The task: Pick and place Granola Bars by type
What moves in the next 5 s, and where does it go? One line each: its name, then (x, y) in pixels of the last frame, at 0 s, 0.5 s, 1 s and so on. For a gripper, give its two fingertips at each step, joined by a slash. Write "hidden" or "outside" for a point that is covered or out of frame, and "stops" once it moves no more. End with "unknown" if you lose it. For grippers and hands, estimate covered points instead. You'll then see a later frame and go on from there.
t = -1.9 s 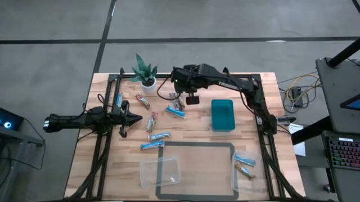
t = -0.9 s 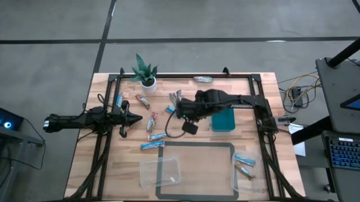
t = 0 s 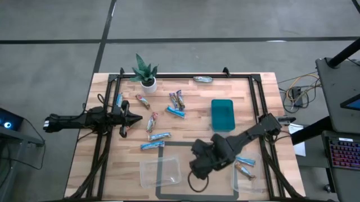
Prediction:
robot's right gripper: (204, 156)/(204, 156) (221, 162)/(221, 162) (237, 167)/(237, 167) (242, 173)/(242, 173) (240, 176)/(240, 176) (241, 177)/(242, 176) (240, 178)/(243, 174) (239, 178)/(243, 173) (234, 180)/(236, 174) (229, 181)/(229, 174) (191, 154)/(191, 148)

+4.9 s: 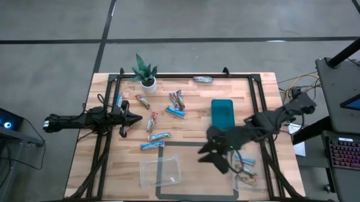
blue granola bar: (175, 112) (175, 112) (175, 112) (175, 112) (175, 112) (175, 112) hidden hidden (179, 112) (182, 115) (185, 128)
robot's right gripper: (198, 160)/(198, 153) (172, 126)/(173, 120) (168, 104)/(170, 98) (173, 105)/(175, 100) (176, 110)/(178, 106) (179, 114)/(180, 110) (180, 116)/(181, 113) (181, 116)/(182, 115) (184, 113)/(185, 113) (190, 116)/(190, 115) (192, 131)/(192, 131)

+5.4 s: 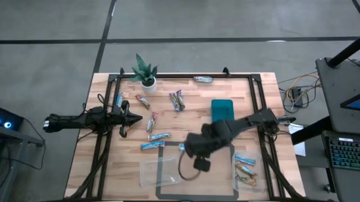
blue granola bar: (191, 148) (211, 167) (236, 169) (241, 173) (246, 176) stops
robot's right gripper: (200, 151)/(200, 151) (221, 169)/(221, 169) (244, 173)/(244, 172) (255, 179)/(255, 179) (255, 182)/(255, 182) (251, 179)/(251, 178) (248, 176)/(248, 176) (248, 177)/(249, 172) (248, 177)/(249, 172) (231, 164)/(231, 159) (206, 153)/(207, 149)

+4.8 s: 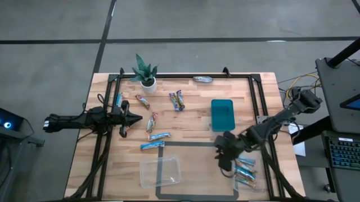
robot's right gripper: (215, 157)/(216, 153) (196, 148)/(197, 144) (179, 142)/(180, 136) (167, 135)/(169, 126) (165, 135)/(166, 125) (166, 135)/(167, 125) (163, 136)/(164, 127) (163, 139)/(164, 129) (165, 139)/(166, 131) (166, 136)/(166, 134) (167, 133)/(167, 133)

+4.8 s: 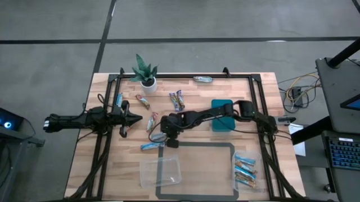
blue and silver granola bar: (160, 135) (162, 130) (167, 126) (173, 123) (184, 121) (203, 129) (221, 144) (236, 161) (245, 175) (246, 182) (245, 186)
robot's right gripper: (167, 134)/(167, 134) (170, 130)/(170, 130) (170, 124)/(170, 124) (179, 121)/(179, 121) (192, 122)/(192, 122) (210, 130)/(210, 130) (230, 147)/(230, 147) (246, 165)/(246, 165) (253, 179)/(253, 179) (254, 187)/(254, 187) (253, 189)/(253, 189)

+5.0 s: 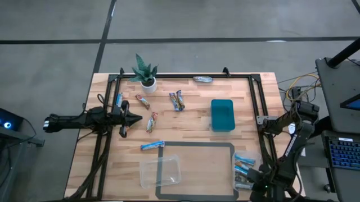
robot's right gripper: (253, 189)/(253, 189) (252, 190)/(253, 187) (255, 186)/(256, 180) (242, 177)/(243, 171) (218, 159)/(218, 153) (198, 131)/(199, 125) (192, 102)/(194, 95) (194, 85)/(195, 80) (195, 75)/(196, 70) (199, 74)/(201, 69) (200, 78)/(202, 73)

